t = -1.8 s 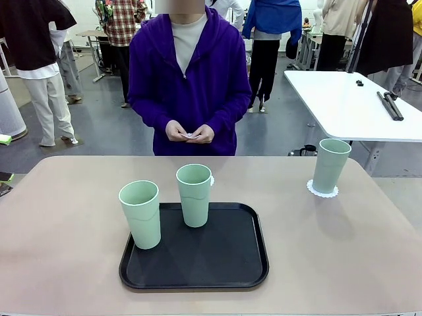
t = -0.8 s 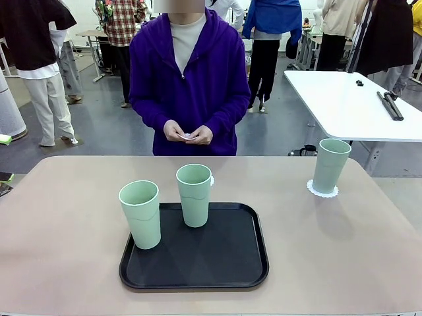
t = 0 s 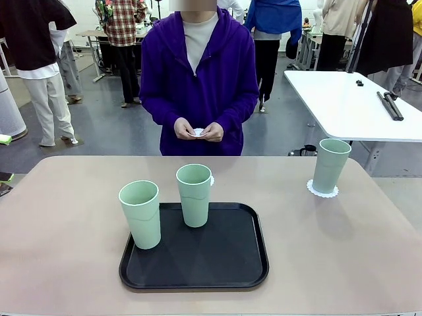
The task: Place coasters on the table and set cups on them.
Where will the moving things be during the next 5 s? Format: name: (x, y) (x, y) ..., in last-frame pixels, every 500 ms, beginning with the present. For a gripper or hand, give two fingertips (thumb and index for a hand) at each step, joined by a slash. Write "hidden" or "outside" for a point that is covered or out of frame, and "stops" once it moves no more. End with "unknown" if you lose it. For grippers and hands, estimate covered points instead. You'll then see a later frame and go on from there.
robot's right gripper: outside outside (394, 101)/(405, 100) (296, 139)/(303, 156) (275, 156)/(275, 174) (273, 156)/(274, 174) (261, 141)/(259, 160) (238, 128)/(237, 151) (237, 164)/(238, 186) (229, 183)/(230, 201) (229, 186)/(230, 204)

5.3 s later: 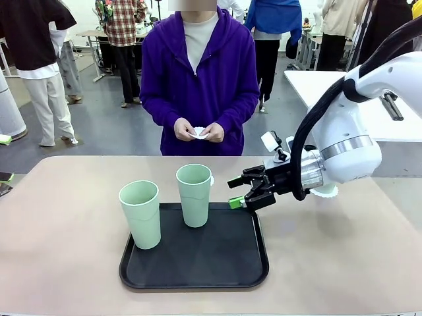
robot's right gripper: (229, 186)/(229, 204) (221, 185)/(219, 203) (216, 190)/(215, 206) (213, 195)/(213, 211) (207, 198)/(208, 215) (205, 197)/(206, 214) (200, 196)/(202, 213) (196, 197)/(198, 214) (191, 197)/(193, 215) (187, 198)/(189, 216) (182, 206)/(182, 209)

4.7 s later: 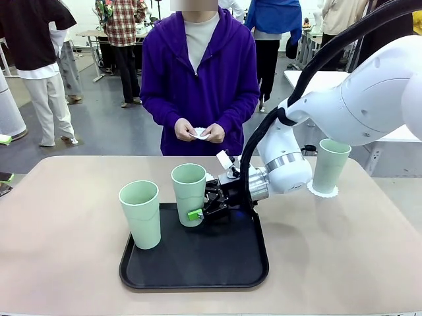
light green cup: (189, 194) (188, 187) (192, 162) (199, 129) (200, 128) (198, 119) (204, 109) (205, 110) (205, 116) (201, 131) (198, 144)
robot's right gripper: (184, 202)/(186, 214) (182, 203)/(183, 210) (186, 170)/(186, 182) (193, 139)/(191, 149) (196, 138)/(193, 148) (195, 129)/(193, 138) (201, 117)/(198, 125) (202, 118)/(198, 126) (201, 126)/(199, 135) (195, 146)/(197, 157) (192, 149)/(195, 160)

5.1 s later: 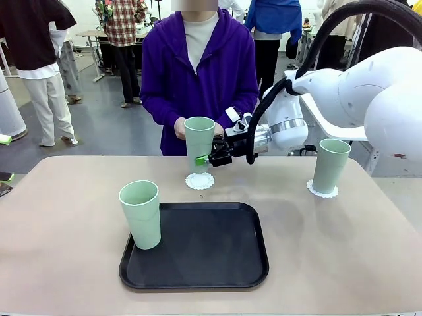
light green cup: (199, 144) (202, 149) (200, 157) stops
robot's right gripper: (193, 150)/(196, 161) (197, 156)/(199, 166) (195, 164)/(198, 173) (192, 165)/(195, 174) (193, 165)/(195, 174) (194, 165)/(197, 175) (194, 164)/(197, 175) (195, 166)/(199, 175) (196, 169)/(201, 178) (202, 164)/(206, 174) (211, 160)/(214, 170)

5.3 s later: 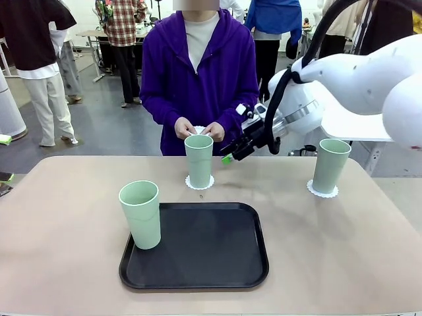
robot's right gripper: (223, 153)/(223, 162) (255, 140)/(243, 142) (260, 140)/(245, 143) (261, 140)/(246, 143) (261, 140)/(246, 143) (267, 141)/(250, 144) (346, 153)/(318, 156) (379, 166)/(347, 166) (392, 168)/(369, 152) (401, 181)/(402, 154) (414, 193)/(421, 164)

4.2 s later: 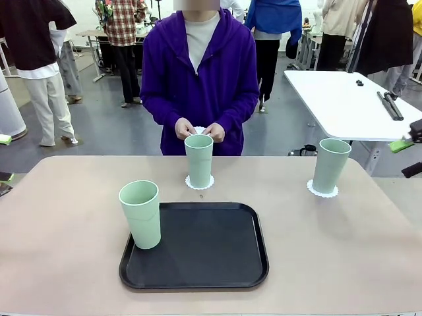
white scalloped paper coaster: (199, 132) (199, 132) (199, 132) (187, 134) (155, 136) (100, 169) (71, 191) stops
hand on the left: (196, 134)/(195, 138) (196, 134)/(195, 138) (196, 134)/(195, 138) (182, 134)/(182, 138) (147, 135)/(149, 140) (94, 163)/(91, 164) (108, 164)/(107, 165) (166, 141)/(170, 145) (184, 138)/(185, 145) (190, 138)/(190, 147) (186, 152)/(184, 160)
hand on the right: (202, 134)/(204, 138) (202, 134)/(204, 138) (202, 134)/(204, 138) (200, 131)/(200, 136) (194, 123)/(190, 132) (193, 121)/(188, 132) (192, 122)/(187, 132) (189, 123)/(185, 133) (186, 125)/(184, 134) (189, 130)/(188, 139) (212, 149)/(213, 158)
robot's left gripper: (10, 143)/(12, 177) (10, 143)/(12, 177) (10, 143)/(12, 177) (10, 143)/(12, 177) (10, 143)/(12, 177) (10, 143)/(12, 177) (10, 143)/(12, 177) (10, 143)/(12, 177) (10, 143)/(12, 177) (10, 142)/(12, 176) (20, 128)/(16, 147)
robot's right gripper: (404, 174)/(391, 150) (402, 187)/(407, 160) (419, 193)/outside (412, 189)/(417, 159) (415, 190)/(421, 160) stops

